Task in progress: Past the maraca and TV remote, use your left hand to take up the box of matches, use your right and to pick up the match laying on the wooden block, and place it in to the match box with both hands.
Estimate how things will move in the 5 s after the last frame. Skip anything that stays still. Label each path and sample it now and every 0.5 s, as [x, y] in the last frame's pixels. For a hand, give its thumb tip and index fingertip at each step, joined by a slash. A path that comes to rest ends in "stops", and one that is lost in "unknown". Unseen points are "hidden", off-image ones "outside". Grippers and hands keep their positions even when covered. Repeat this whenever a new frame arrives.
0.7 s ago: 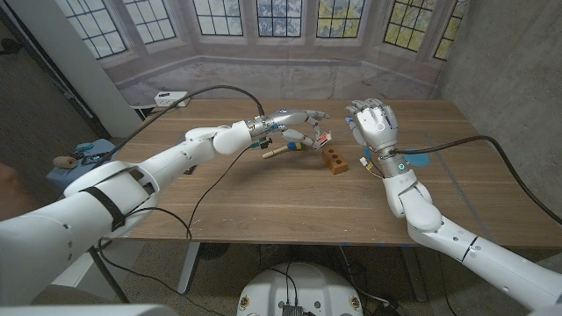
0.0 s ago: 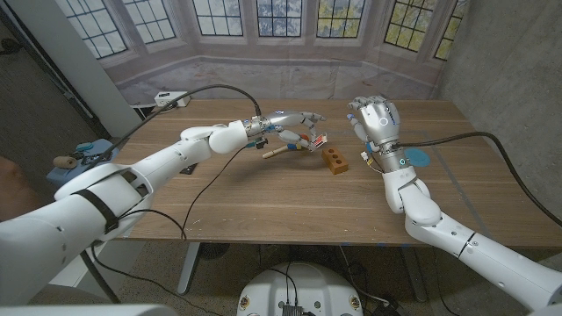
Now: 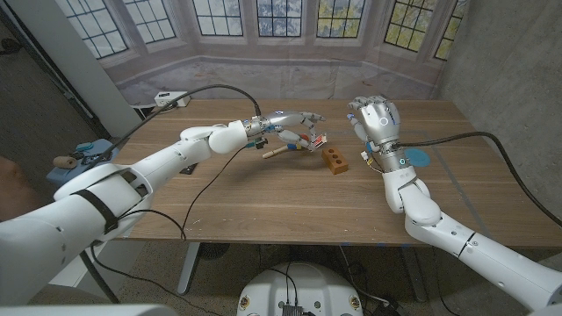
red and white matchbox: [319, 141] [315, 144] [312, 148] [308, 152] [304, 154] [300, 157] [296, 160] [292, 162] [289, 164] [286, 164] [282, 164]
left robot hand: [313, 149]/[313, 138] [310, 151]/[311, 141] [307, 154]/[308, 144] [303, 158]/[305, 147] [299, 161]/[301, 150] [295, 163]/[296, 153] [291, 166]/[292, 155] [287, 168]/[288, 158] [284, 169]/[285, 159] [280, 169]/[282, 160] [277, 169]/[279, 160]
right robot hand: [349, 115]/[349, 105] [350, 114]/[350, 105] [352, 112]/[353, 103] [355, 108]/[357, 100] [355, 105]/[358, 98] [356, 103]/[358, 97] [356, 103]/[358, 98] [357, 103]/[357, 99] [359, 105]/[358, 101] [360, 107]/[359, 101] [361, 110]/[359, 100]

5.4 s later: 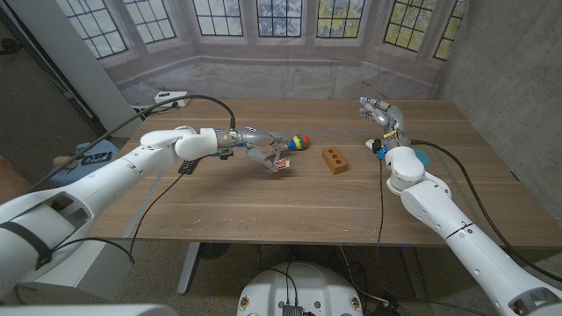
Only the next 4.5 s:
red and white matchbox: [281, 164] [279, 166] [278, 168] [278, 169] [276, 171] stops
right robot hand: [360, 111]/[360, 100] [360, 111]/[361, 100] [360, 113]/[363, 101] [361, 114]/[364, 101] [361, 116]/[365, 101] [361, 117]/[366, 101] [362, 118]/[368, 101] [363, 118]/[370, 101] stops

